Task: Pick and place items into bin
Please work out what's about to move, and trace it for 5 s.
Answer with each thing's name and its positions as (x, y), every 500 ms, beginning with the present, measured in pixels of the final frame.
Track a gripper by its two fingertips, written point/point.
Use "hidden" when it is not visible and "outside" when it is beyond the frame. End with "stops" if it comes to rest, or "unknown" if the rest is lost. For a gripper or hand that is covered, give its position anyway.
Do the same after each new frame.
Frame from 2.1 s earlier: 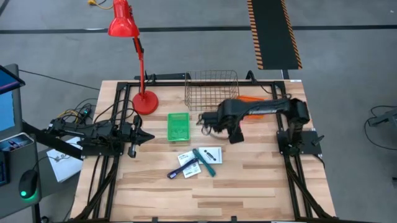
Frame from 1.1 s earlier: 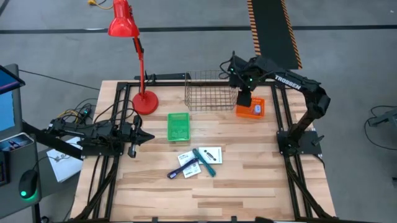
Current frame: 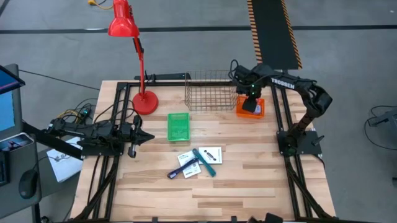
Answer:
small pink sharpener: (256, 102) hidden hidden hidden (244, 111) stops
robot's left gripper: (154, 137)/(154, 137) (154, 137)/(154, 137) (154, 137)/(154, 137) (154, 137)/(154, 137) (154, 137)/(154, 137) (154, 137)/(154, 137) (154, 130)/(154, 130) (151, 121)/(151, 121) (156, 127)/(155, 128) (171, 144)/(171, 147) (179, 162)/(179, 165)
robot's right gripper: (250, 105)/(252, 99) (249, 108)/(251, 101) (247, 118)/(249, 112) (240, 133)/(241, 128) (238, 141)/(239, 138) (238, 150)/(239, 145) (239, 151)/(240, 146) (239, 148)/(241, 144) (239, 148)/(241, 144) (240, 150)/(242, 146) (242, 159)/(244, 154)

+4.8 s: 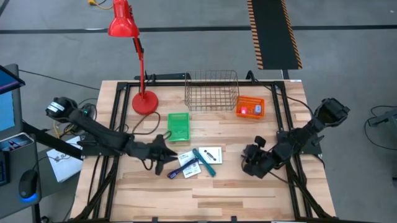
dark blue utility knife: (183, 168) (183, 168) (183, 168) (183, 168) (183, 168) (182, 168) (183, 170) (193, 166) (200, 139) (206, 107) (211, 86)
robot's left gripper: (178, 156)/(178, 159) (178, 167)/(179, 171) (179, 169)/(180, 175) (179, 169)/(180, 175) (177, 169)/(178, 175) (177, 173)/(178, 179) (178, 173)/(179, 177) (185, 171)/(185, 172) (194, 126)/(194, 127) (198, 95)/(198, 96) (202, 87)/(202, 88)

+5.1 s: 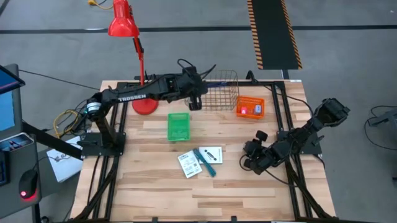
dark blue utility knife: (211, 85) (212, 84) hidden hidden (200, 98) stops
robot's left gripper: (202, 86)/(202, 87) (204, 84)/(204, 87) (205, 81)/(206, 84) (202, 102)/(203, 106) (196, 140)/(197, 144) (189, 155)/(190, 160) (194, 174)/(194, 179) (181, 154)/(179, 159) (173, 152)/(171, 156) stops
robot's right gripper: (243, 148)/(245, 144) (243, 148)/(245, 143) (243, 148)/(245, 143) (240, 150)/(242, 146) (222, 157)/(223, 152) (209, 160)/(211, 150) (198, 162)/(201, 152) (198, 160)/(201, 150) (198, 154)/(201, 144) (198, 154)/(201, 144) (199, 161)/(202, 150)

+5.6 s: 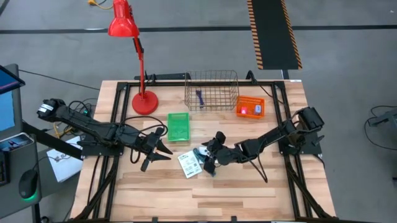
teal utility knife: (204, 162) (204, 162) (204, 162) (204, 162) (207, 161) (211, 154) (216, 119) hidden (198, 88) stops
robot's right gripper: (198, 154)/(201, 145) (197, 153)/(201, 144) (195, 156)/(199, 147) (192, 157)/(196, 149) (194, 154)/(196, 149) (196, 150)/(197, 148) (200, 111)/(201, 109) (203, 82)/(204, 80) (203, 88)/(205, 83) (216, 132)/(217, 127) (219, 157)/(221, 153)

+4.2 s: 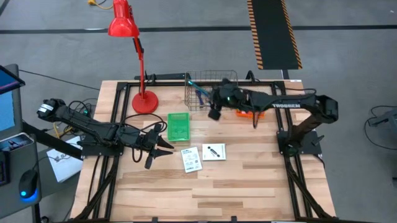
white box with printed text: (191, 160) (191, 160) (191, 160) (191, 160) (191, 160) (191, 160) (192, 161) (192, 165) stops
robot's left gripper: (174, 148)/(173, 152) (174, 148)/(173, 152) (175, 144)/(174, 148) (187, 165)/(186, 168) (194, 168)/(195, 172) (189, 164)/(189, 168) (187, 168)/(187, 171) (184, 174)/(185, 178) (182, 175)/(183, 179) (183, 174)/(184, 177) (188, 174)/(188, 178)
robot's right gripper: (206, 100)/(208, 94) (215, 149)/(216, 145) (223, 157)/(225, 153) (234, 156)/(236, 152) (238, 158)/(240, 154) stops

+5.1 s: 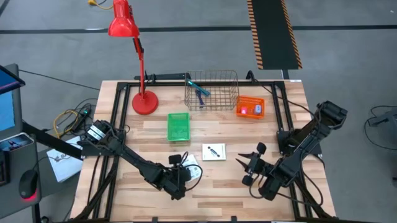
robot's left gripper: (188, 173)/(188, 177) (193, 178)/(193, 182) (191, 175)/(191, 180) (193, 176)/(193, 181) (193, 177)/(194, 181) (193, 177)/(193, 181) (187, 183)/(187, 188) (181, 180)/(181, 184) (176, 176)/(176, 180) (176, 170)/(176, 174) (177, 167)/(176, 171)
robot's right gripper: (236, 158)/(238, 154) (219, 162)/(219, 162) (216, 160)/(216, 160) (205, 170)/(205, 170) (200, 176)/(200, 176) (201, 174)/(201, 174) stops

